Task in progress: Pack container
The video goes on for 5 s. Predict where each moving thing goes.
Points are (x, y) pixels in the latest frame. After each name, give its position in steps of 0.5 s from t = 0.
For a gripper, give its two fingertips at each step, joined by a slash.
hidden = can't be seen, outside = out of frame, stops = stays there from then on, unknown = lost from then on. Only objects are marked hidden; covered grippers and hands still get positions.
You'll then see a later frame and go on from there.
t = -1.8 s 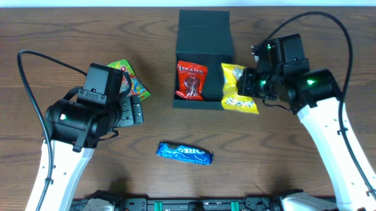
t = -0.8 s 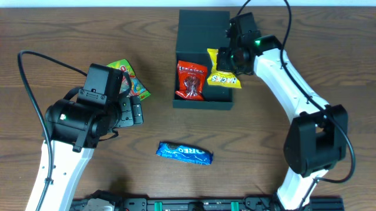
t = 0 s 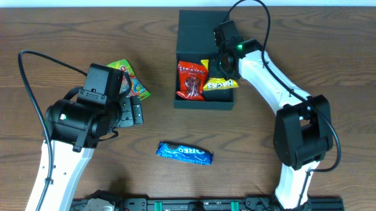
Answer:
yellow Hacks candy bag: (219, 75) (218, 76) (218, 77) (219, 78) (219, 80) (219, 82) stops
robot's left gripper: (100, 114)/(135, 109) (100, 113)/(135, 109) (100, 113)/(135, 110) (101, 113)/(135, 110) (100, 113)/(135, 110) (100, 112)/(135, 110) (102, 113)/(136, 111) (94, 125)/(130, 122) (105, 88)/(138, 83) (104, 90)/(127, 76) (113, 95)/(133, 81)
robot's right gripper: (218, 72)/(218, 72) (216, 72)/(216, 72) (217, 73)/(217, 73) (217, 73)/(217, 73) (215, 73)/(215, 73) (208, 72)/(232, 76) (221, 59)/(252, 64) (259, 103)/(294, 111) (247, 119)/(280, 122) (244, 119)/(277, 121) (244, 119)/(277, 120)

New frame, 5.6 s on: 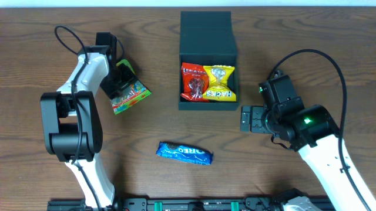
green Haribo bag: (121, 86) (122, 86) (123, 87) (124, 87) (124, 88) (124, 88) (124, 87) (124, 85) (143, 82) (164, 80) (162, 83)
robot's left gripper: (118, 94)/(132, 84) (126, 88)/(127, 88) (121, 79)/(121, 79) (111, 81)/(128, 74) (116, 84)/(134, 77) (114, 87)/(132, 81) (120, 86)/(127, 84) (125, 84)/(125, 84) (134, 74)/(135, 74) (180, 65)/(180, 65) (160, 63)/(179, 64)

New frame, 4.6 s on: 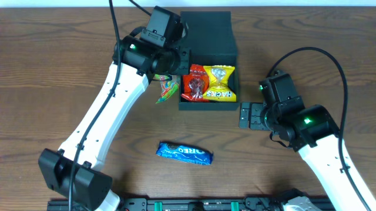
green Haribo bag: (164, 81) (161, 83) (157, 84) (157, 84) (157, 84) (157, 84) (157, 83) (157, 83) (159, 81) (160, 79) (160, 78)
robot's left gripper: (184, 63)/(184, 63) (149, 61)/(175, 62) (138, 74)/(165, 74) (144, 83)/(169, 84) (147, 79)/(171, 80) (150, 81)/(168, 82) (159, 81)/(160, 82) (159, 81)/(160, 81) (161, 80)/(162, 80) (157, 62)/(157, 62) (144, 68)/(171, 68)

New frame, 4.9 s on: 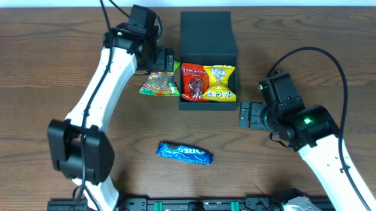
green Haribo bag: (160, 78) (160, 78) (160, 77) (161, 77) (161, 77) (161, 77) (184, 76) (208, 75) (220, 74) (221, 77) (222, 80)
robot's left gripper: (143, 65)/(170, 65) (150, 76)/(174, 76) (151, 79)/(175, 80) (160, 79)/(165, 79) (162, 80)/(163, 80) (162, 79)/(163, 79) (172, 72)/(173, 72) (209, 78)/(210, 78) (221, 78)/(221, 78) (231, 84)/(231, 84) (224, 84)/(225, 84)

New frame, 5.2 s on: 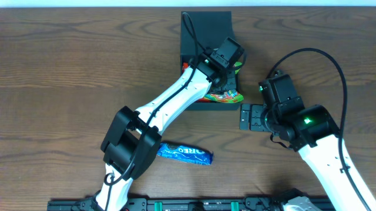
robot's left gripper: (222, 84)/(223, 84) (214, 83)/(231, 81) (216, 72)/(243, 70) (217, 69)/(244, 67) (214, 72)/(240, 70) (217, 63)/(245, 61) (200, 62)/(228, 68) (206, 71)/(232, 80) (207, 70)/(232, 79) (206, 68)/(231, 75) (179, 63)/(209, 69)

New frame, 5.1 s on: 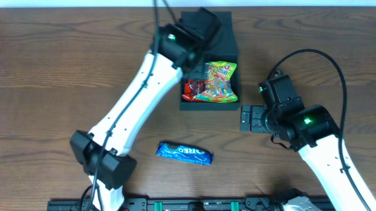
blue Oreo pack: (184, 153) (184, 153) (184, 153) (184, 153) (184, 153) (184, 153) (184, 153) (184, 153) (185, 154) (186, 157) (190, 159)
robot's left gripper: (163, 66)/(194, 70) (161, 89)/(190, 106) (154, 127)/(174, 152) (174, 141)/(184, 168) (176, 139)/(185, 166) (179, 138)/(188, 164) (179, 138)/(189, 164) (180, 139)/(189, 164) (178, 146)/(186, 168) (180, 151)/(185, 162) (186, 156)/(188, 160)

